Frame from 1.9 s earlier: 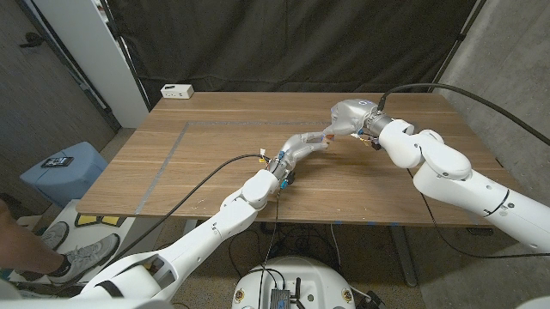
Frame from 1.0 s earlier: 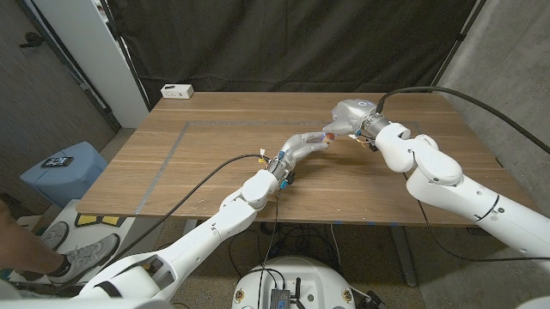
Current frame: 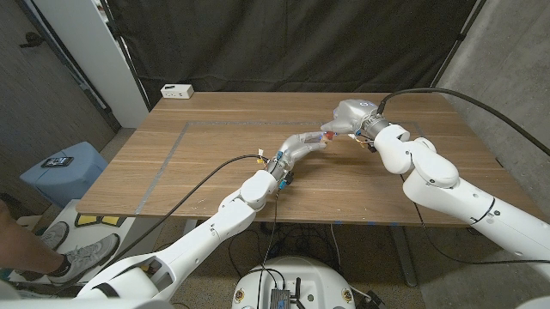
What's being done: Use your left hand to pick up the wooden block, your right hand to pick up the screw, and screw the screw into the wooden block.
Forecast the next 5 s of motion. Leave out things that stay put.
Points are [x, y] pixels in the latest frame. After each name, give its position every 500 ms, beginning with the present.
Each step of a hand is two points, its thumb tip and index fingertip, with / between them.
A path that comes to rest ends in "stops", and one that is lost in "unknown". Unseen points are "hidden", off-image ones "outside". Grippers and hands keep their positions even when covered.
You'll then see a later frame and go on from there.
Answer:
red screw: [329, 135] [327, 133] [326, 131] [326, 130] [325, 129] [325, 127] [327, 125] stops
right robot hand: [321, 128]/[335, 131] [323, 124]/[336, 129] [327, 119]/[339, 123] [332, 113]/[342, 117] [339, 108]/[346, 112] [346, 103]/[352, 109] [352, 100]/[356, 108] [356, 99]/[359, 107] stops

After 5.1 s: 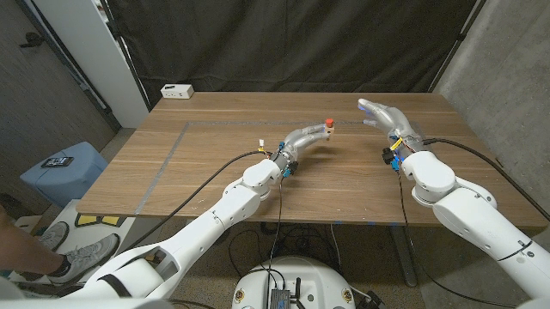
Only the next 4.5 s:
right robot hand: [359, 100]/[360, 107] [358, 102]/[358, 109] [357, 104]/[357, 110] [355, 106]/[355, 111] [352, 108]/[351, 113] [350, 109]/[348, 114] [349, 110]/[345, 115] [347, 111]/[343, 116] [345, 111]/[340, 117] [343, 113]/[338, 118]

